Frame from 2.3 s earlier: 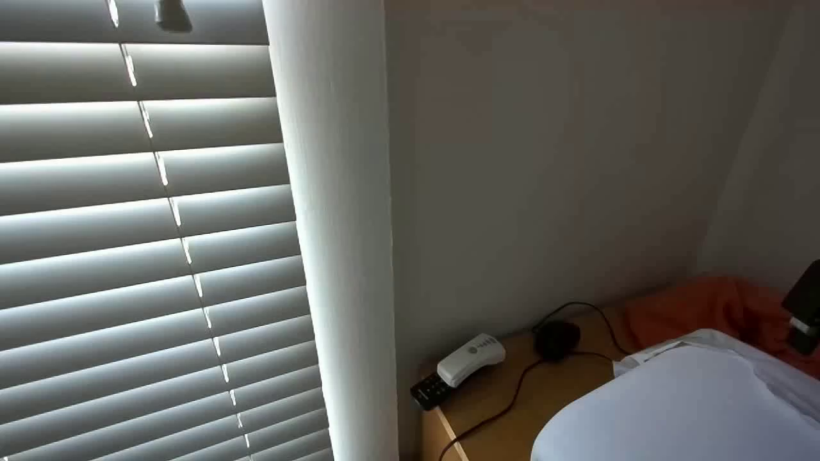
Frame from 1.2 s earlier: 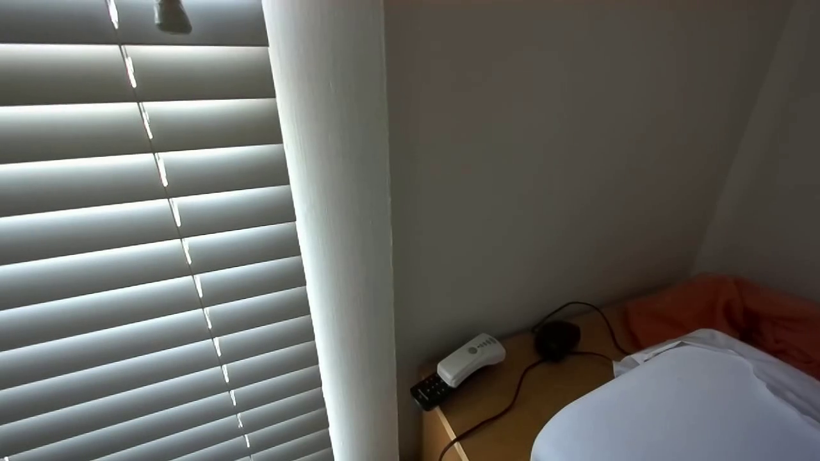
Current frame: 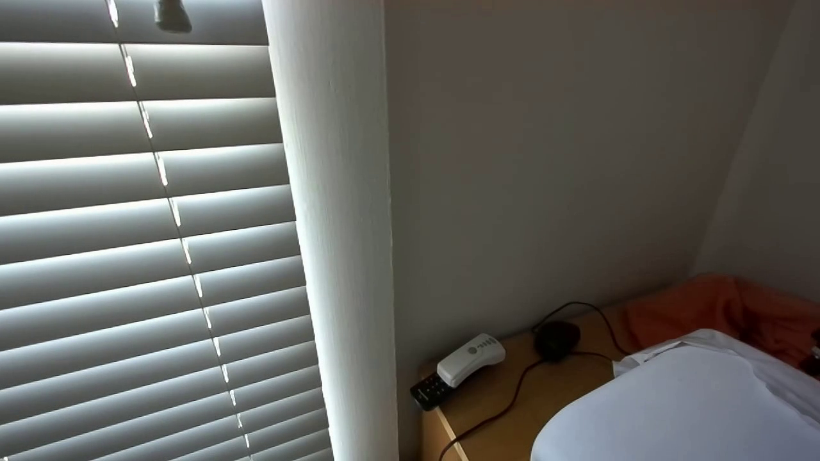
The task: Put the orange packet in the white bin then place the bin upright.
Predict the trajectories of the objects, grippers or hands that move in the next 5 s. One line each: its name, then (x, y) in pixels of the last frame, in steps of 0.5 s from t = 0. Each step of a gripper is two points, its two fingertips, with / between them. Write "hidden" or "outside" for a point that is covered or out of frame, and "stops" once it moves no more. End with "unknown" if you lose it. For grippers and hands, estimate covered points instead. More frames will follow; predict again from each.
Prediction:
gripper: outside/(807, 376) (812, 407)/(769, 385) (786, 411)/(764, 400) (776, 402)/(775, 401) (777, 382)/(777, 382) (800, 397)/(800, 397) outside (797, 442)/(797, 442) (795, 445)/(796, 445) (757, 455)/(757, 455) outside

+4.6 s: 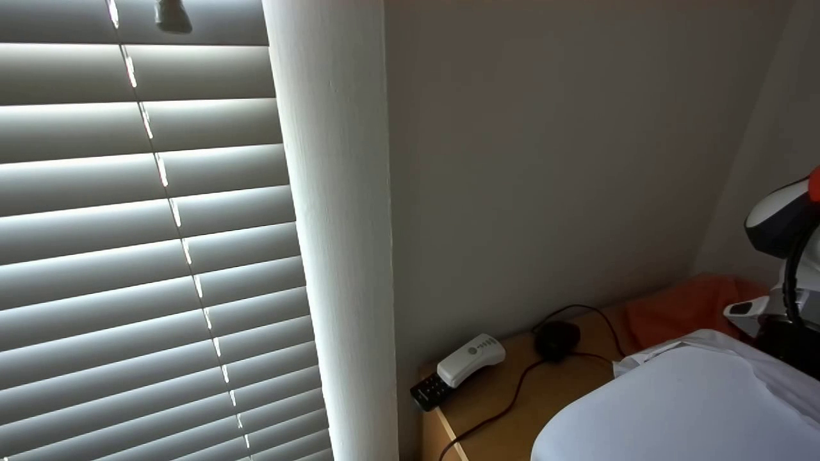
white bin with liner: (702, 433) (702, 433) (702, 433) (702, 433) (702, 433) (702, 433) (702, 433) (702, 433) (702, 433) (707, 430) (715, 423)
gripper: (747, 456)/(747, 456) outside outside/(717, 458) outside/(772, 457) (812, 453)/outside (819, 405)/outside (790, 378)/(802, 354) (764, 388)/(744, 348) (755, 395)/(739, 370) (750, 377)/(746, 372) (753, 360)/(751, 356)

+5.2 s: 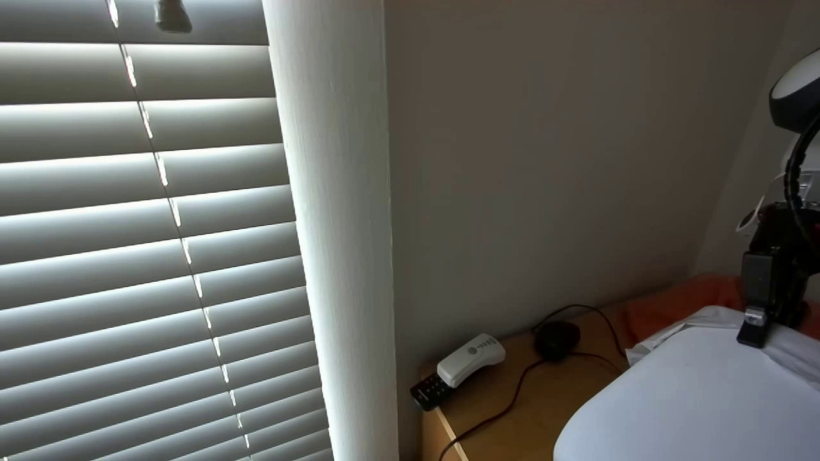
white bin with liner: (719, 419) (723, 410) (726, 401) (735, 390) (743, 379) (750, 371) (758, 371) (757, 371) (755, 371) stops
gripper: (753, 354)/(750, 351) (748, 331)/(744, 329) (747, 327)/(743, 324) (747, 310)/(743, 309) (745, 294)/(741, 295) (738, 283)/(734, 285) (740, 283)/(736, 285) (743, 291)/(738, 294) (756, 298)/(731, 314) (766, 284)/(721, 311) (766, 259)/(720, 283)

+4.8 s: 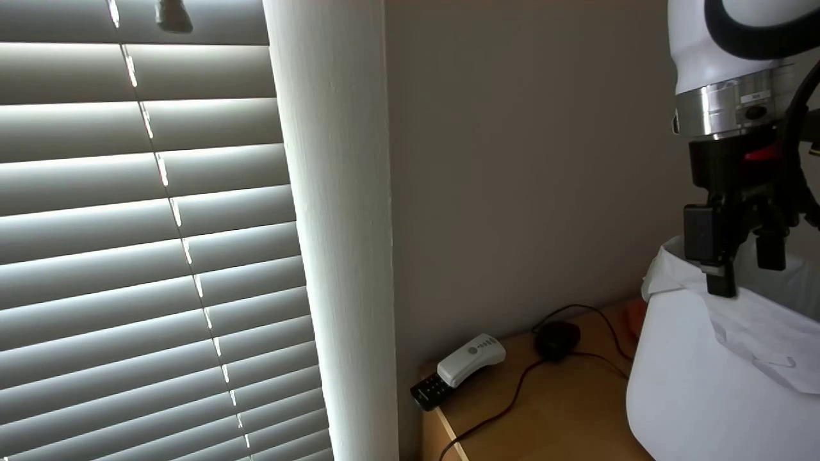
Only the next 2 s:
gripper: (769, 270)/(724, 296) (762, 243)/(714, 264) (763, 235)/(714, 253) (794, 198)/(738, 211) outside/(768, 153)

